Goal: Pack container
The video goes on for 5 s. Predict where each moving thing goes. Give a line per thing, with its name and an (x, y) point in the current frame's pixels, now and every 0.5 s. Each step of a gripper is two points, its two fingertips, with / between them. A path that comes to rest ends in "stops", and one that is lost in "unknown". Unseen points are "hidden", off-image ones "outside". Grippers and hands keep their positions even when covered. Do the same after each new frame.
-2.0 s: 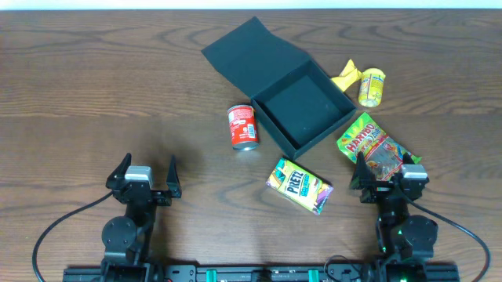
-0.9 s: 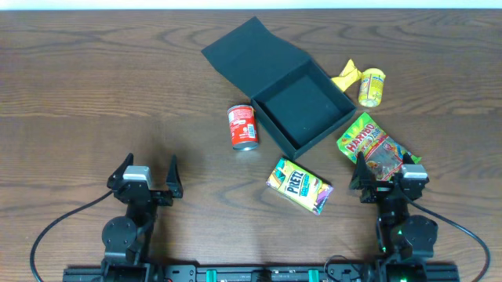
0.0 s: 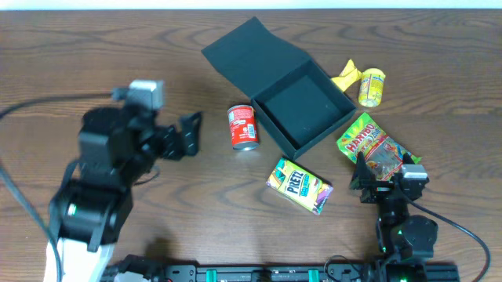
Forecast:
dark box with hinged lid: (279, 88) (279, 88) (279, 88) (279, 88) (279, 88) (279, 88) (280, 88) (283, 89) (289, 92) (282, 91) (272, 88)
red can: (243, 127) hidden (243, 127) (243, 127) (243, 127) (243, 127) (241, 128) (241, 128) (238, 128) (226, 126) (214, 124)
left gripper: (163, 110)/(200, 113) (281, 114)/(301, 125) (285, 128)/(301, 143) (280, 136)/(293, 149) (280, 139)/(291, 150) (281, 141)/(291, 150) (281, 144)/(290, 150) (280, 142)/(288, 148) (269, 140)/(279, 142) (256, 134)/(267, 137) (245, 128)/(257, 131)

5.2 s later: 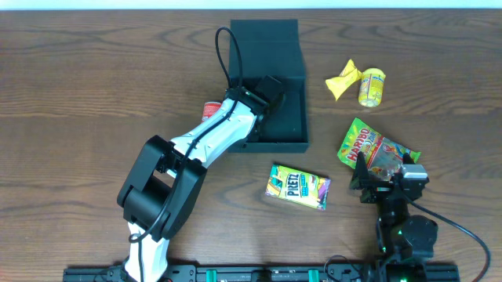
dark box with hinged lid: (267, 86) (264, 86) (260, 86) stops
left gripper: (242, 125)/(253, 128) (240, 124)/(253, 127) (238, 123)/(252, 126) (237, 121)/(251, 125) (216, 133)/(226, 150) (195, 145)/(202, 175) (183, 152)/(188, 189) stops
right gripper: (361, 153)/(407, 154) (361, 153)/(407, 154) (361, 153)/(407, 154) (361, 153)/(407, 154) (362, 152)/(409, 153) (364, 150)/(411, 152) (373, 157)/(423, 158) (374, 166)/(410, 179) (361, 164)/(370, 193) (365, 162)/(378, 187) (367, 160)/(384, 180)

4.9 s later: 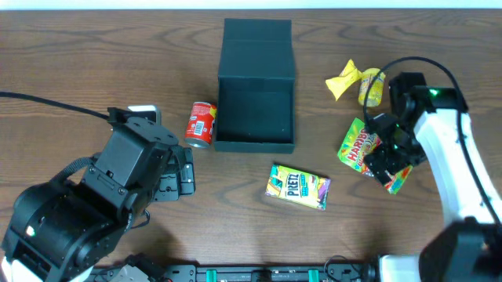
green Haribo bag: (376, 155) (377, 155) (378, 156) (378, 157) (382, 158) (379, 153) (375, 148) (369, 145) (363, 131) (329, 113) (278, 95)
right gripper: (368, 161)/(384, 182) (365, 156)/(384, 174) (362, 152)/(383, 166) (362, 152)/(381, 166) (360, 152)/(378, 165) (362, 144)/(377, 155) (362, 138)/(374, 148) (360, 134)/(370, 143) (358, 123)/(363, 133) (328, 107)/(331, 117) (285, 89)/(288, 100)

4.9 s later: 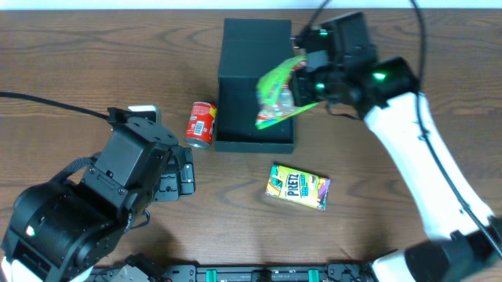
green Haribo bag: (285, 92) (250, 107) (247, 108) (244, 110) (244, 111) (244, 112) (244, 112) (244, 112) (243, 112) (240, 112) (237, 113)
right gripper: (293, 88)/(296, 99) (253, 95)/(255, 104) (250, 95)/(251, 105) (246, 96)/(248, 105) (243, 93)/(244, 102) (235, 96)/(237, 106) (234, 95)/(236, 104) (234, 92)/(236, 102) (234, 91)/(237, 101) (237, 100)/(239, 110) (239, 110)/(241, 119)

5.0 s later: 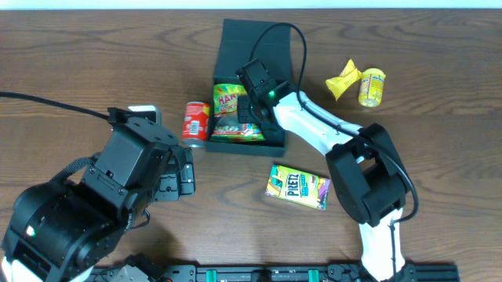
red can: (195, 124) (189, 123) (184, 123) stops
green Haribo bag: (237, 113) (231, 114) (226, 116) stops
right gripper: (239, 110)/(241, 119) (236, 112)/(237, 122) (232, 115)/(234, 125) (228, 115)/(229, 125) (227, 119)/(228, 128) (225, 119)/(227, 128) (242, 112)/(246, 122) (278, 147)/(284, 156) (326, 119)/(327, 129) (317, 119)/(317, 128) (288, 125)/(288, 135)

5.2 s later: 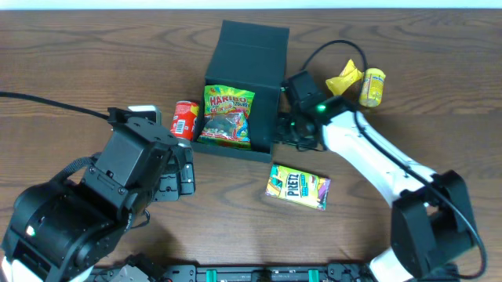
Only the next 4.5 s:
dark box with hinged lid: (243, 91) (243, 91) (244, 87) (254, 78) (268, 72) (273, 77) stops
red can: (184, 123) (184, 123) (187, 123) (192, 124) (196, 125) stops
green Haribo bag: (226, 116) (226, 116) (229, 112) (242, 103) (257, 96) (262, 101) stops
right gripper: (277, 128)/(276, 137) (266, 130)/(273, 135) (271, 128)/(279, 131) (284, 120)/(292, 121) (298, 114)/(306, 115) (302, 122)/(311, 123) (305, 116)/(310, 124) (263, 116)/(264, 131) (215, 108)/(213, 129) (187, 112)/(204, 129)

